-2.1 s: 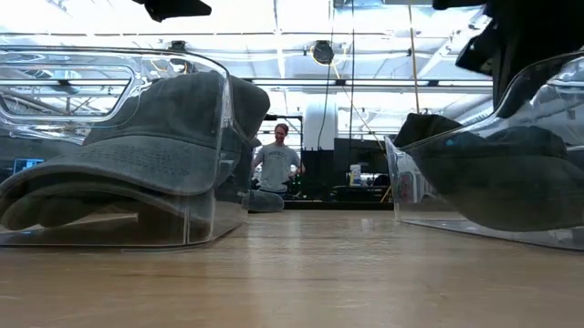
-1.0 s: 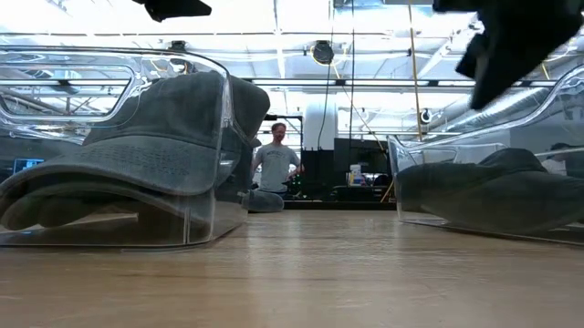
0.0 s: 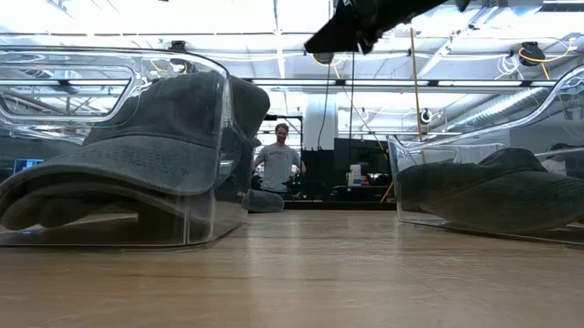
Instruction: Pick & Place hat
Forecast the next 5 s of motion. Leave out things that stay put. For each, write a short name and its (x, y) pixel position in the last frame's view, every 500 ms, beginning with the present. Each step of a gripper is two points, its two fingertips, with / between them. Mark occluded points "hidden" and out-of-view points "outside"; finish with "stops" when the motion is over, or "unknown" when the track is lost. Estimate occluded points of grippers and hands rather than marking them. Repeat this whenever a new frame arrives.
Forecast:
dark grey baseball cap: hidden hidden hidden hidden hidden hidden hidden hidden hidden (237, 94) (276, 77)
robot's left gripper: outside outside outside (152, 82)/(169, 80) (113, 152)/(129, 156) (101, 172)/(117, 179) (102, 188)/(110, 192) (103, 162)/(104, 163) (170, 81)/(169, 82) (243, 66)/(242, 67) (276, 36)/(276, 36)
robot's right gripper: (308, 48)/(309, 50) (321, 91)/(328, 93) (329, 96)/(334, 101) (334, 107)/(339, 111) (332, 101)/(336, 107) (333, 104)/(336, 110) (335, 109)/(338, 115) (335, 109)/(338, 115) (334, 106)/(338, 113) (332, 46)/(327, 68) (344, 68)/(341, 89)

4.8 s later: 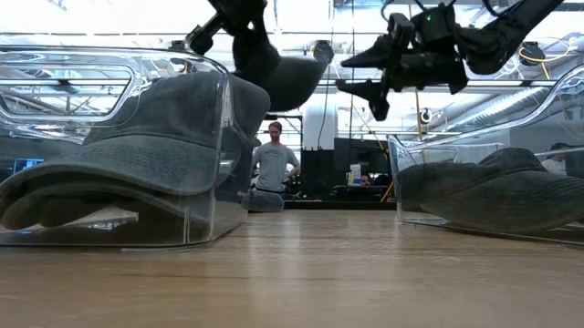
dark grey baseball cap: (269, 77) (289, 77) (306, 69) (308, 72) (315, 32) (376, 29) (471, 62) (512, 97) (511, 128) (512, 136) (511, 156)
robot's left gripper: (269, 47)/(268, 48) (291, 41)/(290, 42) (307, 34)/(307, 34) (312, 32)/(311, 33) (301, 3)/(301, 13) (283, 3)/outside (287, 46)/(292, 38) (285, 42)/(292, 33) stops
robot's right gripper: (341, 64)/(338, 85) (348, 36)/(340, 60) (346, 48)/(339, 72) (345, 41)/(343, 47) (348, 11)/(348, 11) outside outside (552, 39)/(552, 39) (569, 85)/(569, 98) (540, 35)/(538, 78) (480, 36)/(484, 61)

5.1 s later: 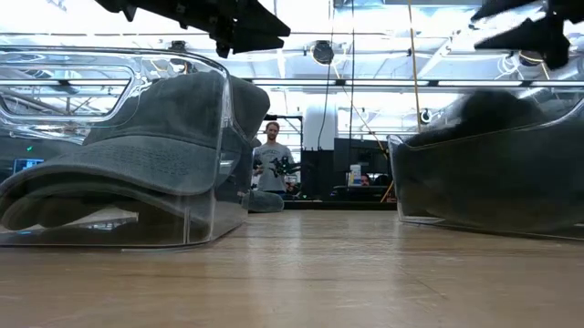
dark grey baseball cap: (500, 192) (500, 192) (500, 192) (492, 193) (466, 193) (446, 193) (445, 193) (449, 193) (463, 195) (477, 197) (477, 197)
clear plastic bin: (513, 170) (513, 170) (513, 170) (507, 170) (491, 170) (477, 168) (475, 168) (480, 169) (492, 169) (504, 170) (504, 170)
dark grey baseball cap: (511, 160) (511, 167) (511, 167) (504, 168) (481, 169) (465, 168) (467, 170) (465, 170) (480, 170) (495, 170) (495, 170)
robot's left gripper: (284, 43)/(290, 32) (284, 44)/(290, 33) (281, 52)/(287, 41) (281, 51)/(288, 40) (282, 52)/(287, 41) (281, 52)/(287, 41) (280, 55)/(286, 44) (280, 56)/(286, 46) stops
robot's right gripper: (472, 19)/(476, 44) outside (549, 43)/(549, 43) outside (516, 163)/(516, 163) (485, 120)/(485, 120) (502, 176)/(502, 176) (478, 115)/(478, 115) outside outside (462, 80)/(462, 80)

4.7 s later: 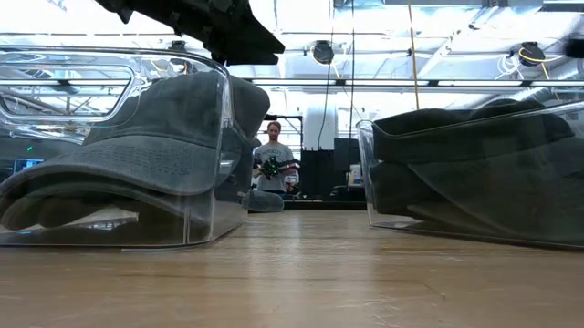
dark grey baseball cap: (477, 197) (477, 197) (464, 193) (459, 191) (459, 191) (483, 190) (489, 190) (488, 190) (468, 190) (454, 190) (454, 190)
clear plastic bin: (504, 170) (504, 170) (489, 169) (483, 169) (483, 169) (500, 171) (505, 171) (504, 171) (489, 169) (480, 169) (480, 169)
dark grey baseball cap: (495, 170) (495, 170) (479, 172) (474, 173) (474, 173) (493, 171) (497, 170) (496, 170) (475, 167) (462, 165) (464, 165)
robot's left gripper: (279, 60)/(284, 49) (279, 58)/(285, 48) (279, 60)/(284, 50) (277, 64)/(283, 54) (278, 62)/(284, 51) (277, 64)/(282, 55) (276, 67)/(281, 58) (275, 68)/(281, 58) (275, 69)/(280, 59) (266, 93)/(273, 83) (215, 142)/(230, 136)
robot's right gripper: outside (448, 129)/(448, 129) (421, 158)/(421, 158) (423, 135)/(423, 135) (358, 137)/(358, 137) (365, 164)/(365, 164) (412, 109)/(412, 109) (564, 151)/(564, 151) (526, 179)/(526, 179) (499, 157)/(499, 157) (454, 98)/(454, 98)

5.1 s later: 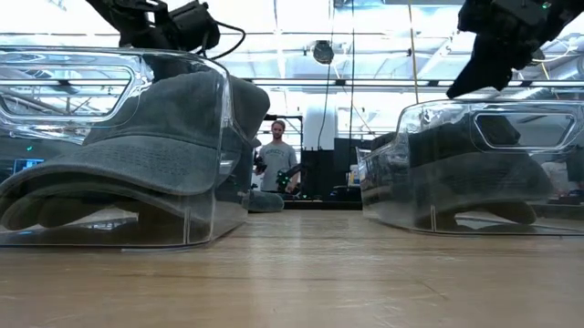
dark grey baseball cap: (239, 193) (239, 193) (239, 193) (258, 194) (275, 192) (292, 179) (300, 181) (296, 188) (297, 192) (298, 191) (303, 183)
robot's left gripper: (210, 145)/(225, 140) (175, 190)/(194, 182) (177, 195)/(195, 187) (209, 205)/(225, 193) (228, 193)/(240, 179) (271, 141)/(275, 120) (276, 145)/(280, 126) (260, 159)/(266, 156) (261, 143)/(256, 161) (266, 168)/(260, 185) (290, 162)/(287, 178)
robot's right gripper: (451, 95)/(451, 95) (431, 73)/(431, 73) (431, 73)/(431, 73) (431, 74)/(431, 74) (432, 86)/(432, 86) (429, 82)/(429, 82) (429, 82)/(429, 82) (428, 82)/(428, 82) (428, 82)/(428, 82) (425, 76)/(425, 76) (426, 78)/(426, 78)

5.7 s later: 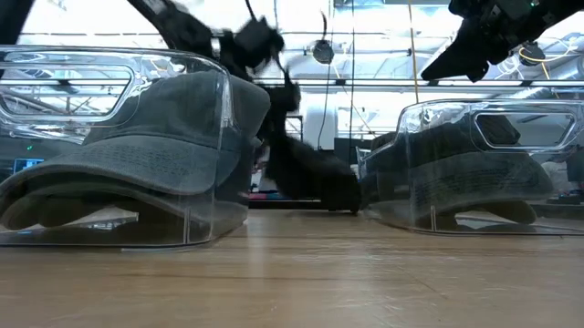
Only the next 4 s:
dark grey baseball cap: (310, 171) (289, 79) (287, 46) (295, 29) (310, 15) (327, 0) (339, 0) stops
robot's left gripper: (293, 154)/(293, 154) (286, 29)/(286, 29) outside outside outside (299, 47)/(309, 26) (336, 11)/outside (331, 1)/outside outside
robot's right gripper: (425, 77)/(425, 77) (400, 58)/(400, 59) (350, 63)/(352, 89) (330, 28)/(324, 54) (347, 6)/(347, 7) outside outside outside outside

